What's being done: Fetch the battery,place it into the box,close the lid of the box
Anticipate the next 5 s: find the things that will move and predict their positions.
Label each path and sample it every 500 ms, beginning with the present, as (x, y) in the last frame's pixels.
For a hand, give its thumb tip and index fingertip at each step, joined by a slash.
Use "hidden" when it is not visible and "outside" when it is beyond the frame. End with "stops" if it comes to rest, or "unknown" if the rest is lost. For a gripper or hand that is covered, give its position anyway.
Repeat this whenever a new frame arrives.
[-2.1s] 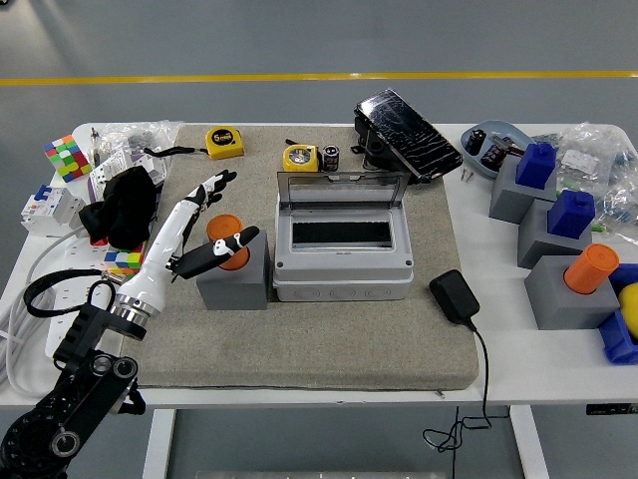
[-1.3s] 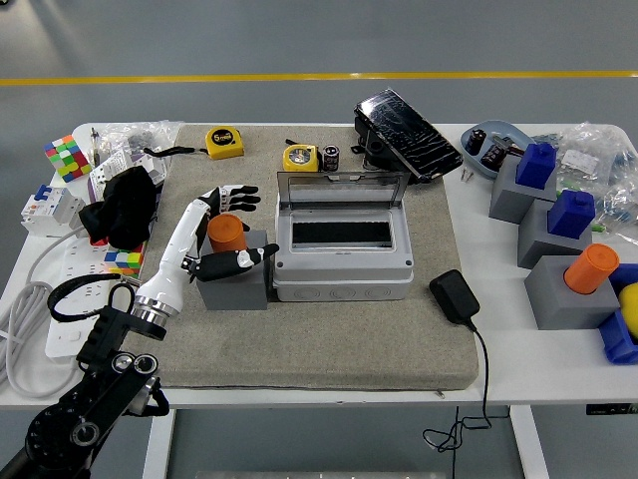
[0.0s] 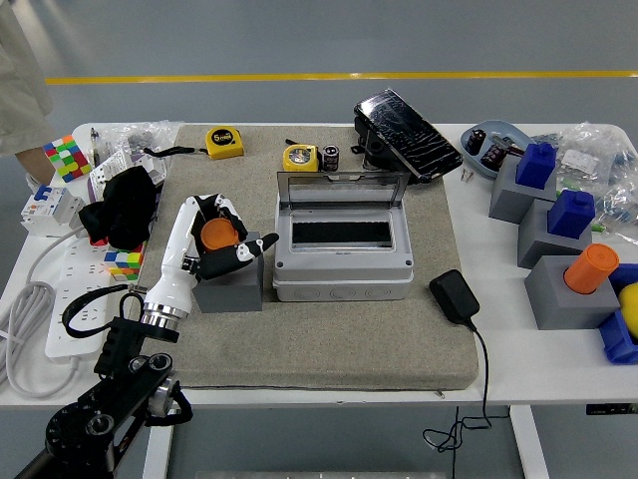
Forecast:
orange cylindrical battery: (223, 239) (267, 226) (335, 235) (349, 238) (349, 237) (344, 235) stops
transparent box lid: (343, 190) (343, 190) (343, 190) (341, 191) (341, 191) (341, 191) (341, 191) (341, 192) (343, 198) (345, 214) (344, 226)
white and black robot hand: (277, 237)/(245, 234) (332, 243)/(294, 224) (379, 272)/(364, 224) (392, 276)/(382, 222) (404, 271)/(401, 209) (415, 253)/(417, 183) (405, 213)/(398, 135) (381, 216)/(367, 146) (389, 247)/(378, 185) (391, 264)/(382, 201) (381, 237)/(369, 175)
human hand on the left: outside (51, 92)/(50, 108) (103, 101)/(99, 115) (136, 88)/(131, 103) (158, 93)/(154, 107) (158, 98)/(153, 112) (159, 100)/(154, 115) (157, 104)/(152, 118) (153, 110)/(146, 122) (135, 81)/(130, 96) (87, 22)/(78, 36)
human hand on the right: outside outside (209, 10)/(214, 17) (275, 13)/(289, 24) (285, 16)/(298, 29) (277, 17)/(291, 31) (277, 18)/(292, 30) (272, 18)/(285, 32) (267, 19)/(280, 33) (274, 33)/(281, 43) (231, 62)/(240, 73)

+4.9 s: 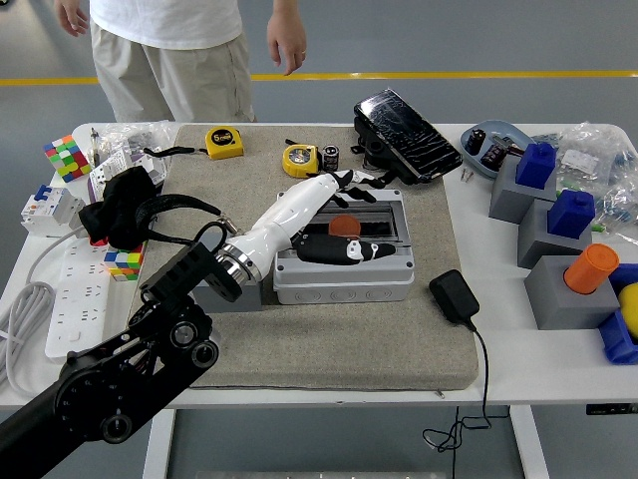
white and black robot hand: (395, 249)/(385, 185) (324, 190)/(304, 139) (270, 204)/(249, 162) (240, 206)/(218, 166) (233, 203)/(209, 162) (235, 202)/(212, 161) stops
human hand on the right: (277, 63)/(286, 74) (46, 60)/(55, 70) outside outside outside outside outside outside outside outside outside

